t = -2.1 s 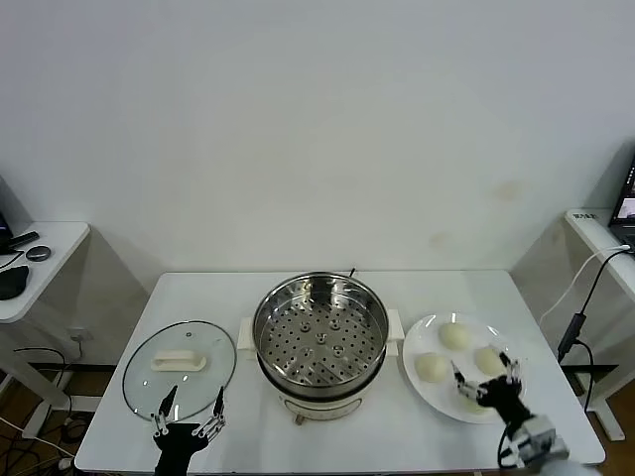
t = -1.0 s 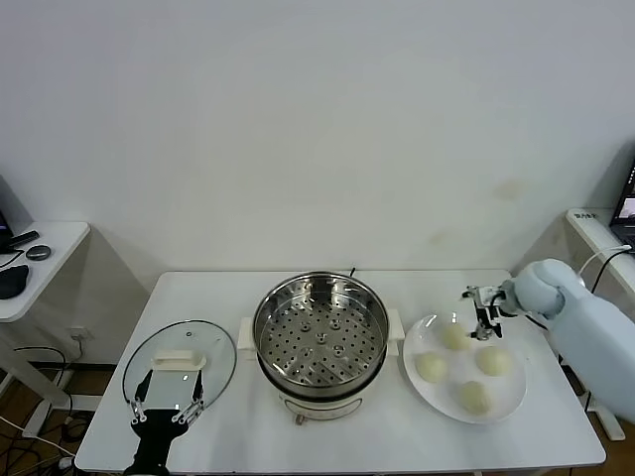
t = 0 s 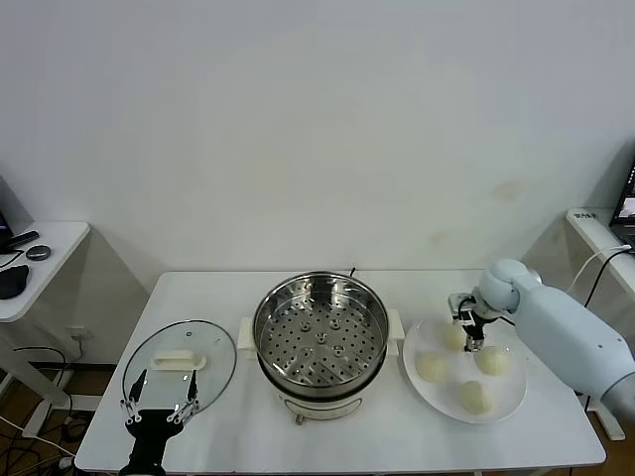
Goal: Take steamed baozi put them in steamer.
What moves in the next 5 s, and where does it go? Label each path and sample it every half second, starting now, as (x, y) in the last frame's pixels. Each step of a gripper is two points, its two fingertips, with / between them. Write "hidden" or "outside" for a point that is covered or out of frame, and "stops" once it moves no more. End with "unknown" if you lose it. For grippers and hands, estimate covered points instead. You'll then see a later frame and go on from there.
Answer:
white baozi: (454, 336) (455, 334) (447, 312) (392, 268) (335, 287) (325, 303) (317, 299) stops
robot's left gripper: (145, 370)/(193, 371) (143, 370)/(192, 371) (145, 364)/(194, 365) (137, 355)/(186, 355) (121, 348)/(172, 346) (115, 348)/(167, 346) (113, 350)/(165, 347) (114, 349)/(166, 347) (113, 348)/(164, 347) (108, 348)/(159, 346) (108, 350)/(159, 348)
robot's right gripper: (454, 326)/(462, 350) (456, 330)/(460, 345) (447, 293)/(452, 308) (370, 253)/(381, 267) (316, 298)/(333, 305) (318, 300)/(334, 304) (308, 300)/(328, 303) (306, 287)/(342, 300) (391, 262)/(413, 296) (439, 307)/(455, 344) (437, 333)/(453, 369)

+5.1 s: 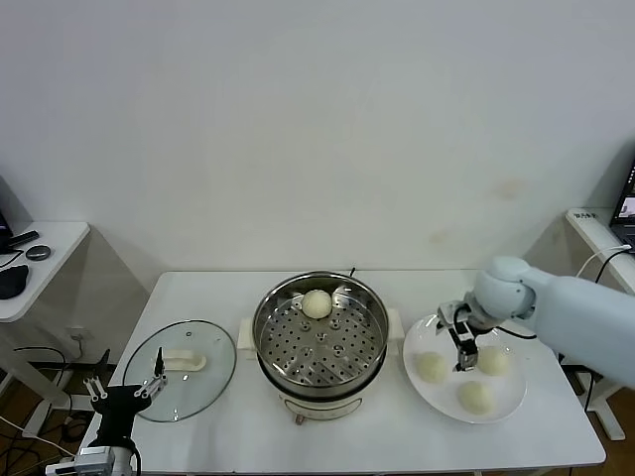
white baozi: (432, 367) (432, 367) (433, 366) (439, 349) (405, 295) (339, 293) (297, 320) (287, 331) stops
robot's left gripper: (107, 350)/(159, 348) (107, 351)/(159, 349) (108, 351)/(159, 350) (112, 346)/(163, 345) (116, 339)/(167, 338) (108, 338)/(159, 338) (102, 340)/(154, 338) (100, 340)/(153, 338) (102, 338)/(155, 336) (111, 336)/(162, 336) (117, 337)/(167, 338)
robot's right gripper: (437, 338)/(452, 373) (433, 349)/(445, 384) (429, 357)/(437, 381) (442, 337)/(447, 353) (409, 268)/(413, 285) (329, 287)/(333, 305) (294, 316)/(298, 334) (283, 320)/(287, 341) (299, 294)/(308, 332) (407, 284)/(426, 322) (483, 341)/(505, 380)

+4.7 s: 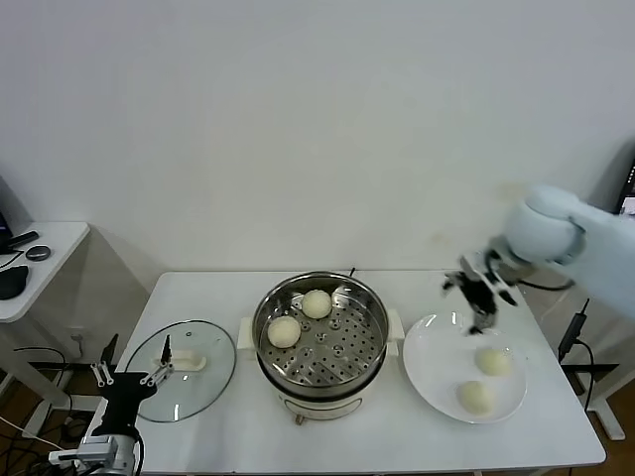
white baozi: (475, 398) (475, 398) (475, 398) (475, 397) (474, 386) (452, 338) (373, 295) (322, 340) (321, 364) stops
robot's left gripper: (115, 335)/(166, 336) (115, 338)/(166, 340) (109, 344)/(160, 344) (107, 346)/(159, 345) (106, 345)/(158, 344) (105, 338)/(157, 338) (104, 335)/(157, 334) (92, 336)/(146, 334) (87, 338)/(141, 336) (88, 336)/(142, 334) (97, 329)/(150, 329)
robot's right gripper: (449, 302)/(470, 340) (490, 357)/(510, 397) (472, 370)/(488, 409) (471, 381)/(485, 414) (474, 383)/(480, 398) (456, 320)/(461, 333) (366, 289)/(376, 302) (311, 341)/(327, 347) (313, 363)/(332, 364) (305, 336)/(346, 343) (377, 267)/(402, 300)

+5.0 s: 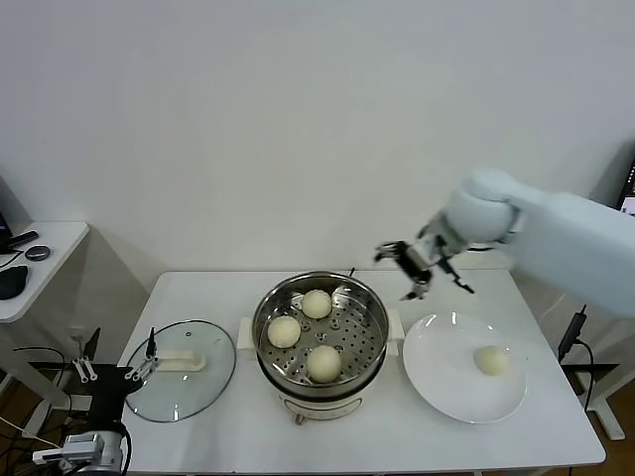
white baozi: (492, 360) (492, 360) (492, 360) (492, 360) (490, 351) (454, 331) (395, 306) (357, 300) (351, 323) stops
robot's left gripper: (97, 329)/(150, 329) (109, 330)/(161, 332) (110, 335)/(162, 336) (105, 336)/(157, 337) (104, 337)/(156, 337) (108, 333)/(160, 333) (113, 328)/(164, 329) (104, 328)/(157, 328) (101, 330)/(155, 330) (99, 330)/(152, 329) (98, 326)/(152, 326)
robot's right gripper: (377, 267)/(402, 300) (467, 298)/(480, 335) (500, 334)/(511, 370) (493, 341)/(502, 374) (485, 348)/(489, 365) (482, 315)/(485, 328) (398, 266)/(400, 281) (351, 299)/(354, 314) (353, 315)/(355, 330) (350, 319)/(354, 344) (345, 293)/(350, 333)

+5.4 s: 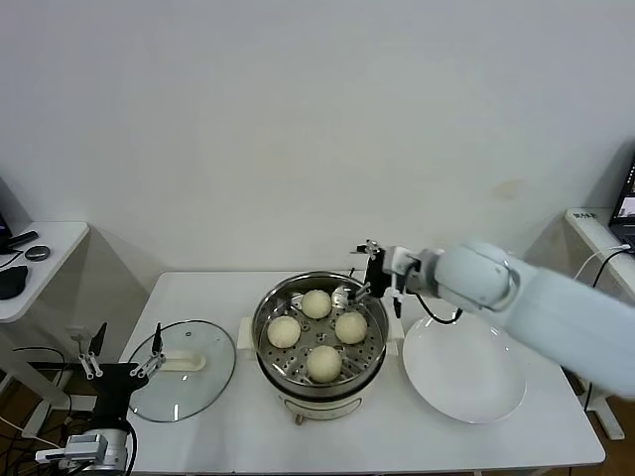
glass lid with cream handle: (180, 371) (180, 371) (180, 371) (180, 371) (180, 371) (180, 371) (180, 371) (175, 370) (158, 360) (152, 334) (219, 314)
robot's left gripper: (104, 324)/(156, 324) (112, 323)/(165, 323) (109, 330)/(159, 342) (147, 351)/(164, 375) (161, 352)/(166, 376) (167, 336)/(170, 360) (175, 327)/(177, 349) (175, 335)/(176, 343) (159, 330)/(160, 333) (127, 294)/(130, 297) (195, 271)/(198, 275)
robot's right gripper: (348, 253)/(340, 294) (379, 231)/(349, 264) (489, 288)/(445, 300) (548, 312)/(497, 314) (556, 320)/(504, 321) (546, 324)/(494, 325) (535, 325)/(484, 327) (526, 325)/(476, 328) (518, 331)/(471, 335) (496, 352)/(454, 358) (473, 363)/(433, 370)

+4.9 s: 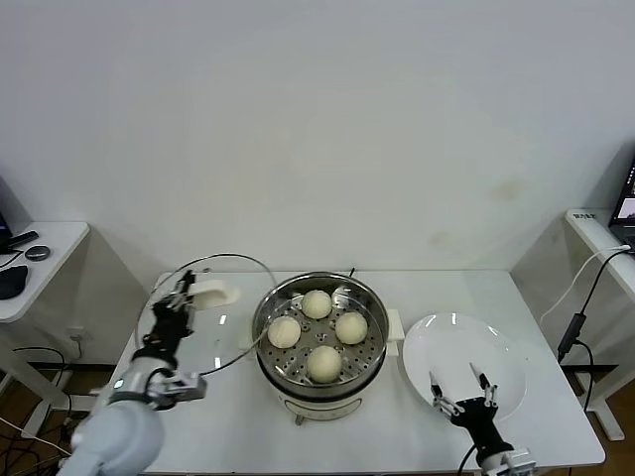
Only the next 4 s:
glass lid with cream handle: (206, 315) (272, 309) (308, 319) (320, 327) stops
robot's left gripper: (180, 273)/(182, 277) (256, 265)/(258, 268) (302, 274)/(302, 278) (317, 284)/(317, 288) (318, 289)/(318, 292) (317, 289)/(317, 294) (305, 286)/(317, 309) (251, 317)/(297, 341) (174, 389)/(223, 392)
robot's right gripper: (478, 361)/(438, 368) (458, 364)/(419, 372) (454, 364)/(416, 373) (454, 366)/(415, 374) (453, 367)/(415, 376) (451, 367)/(413, 376) (452, 369)/(413, 378) (456, 367)/(417, 375) (467, 380)/(427, 388)

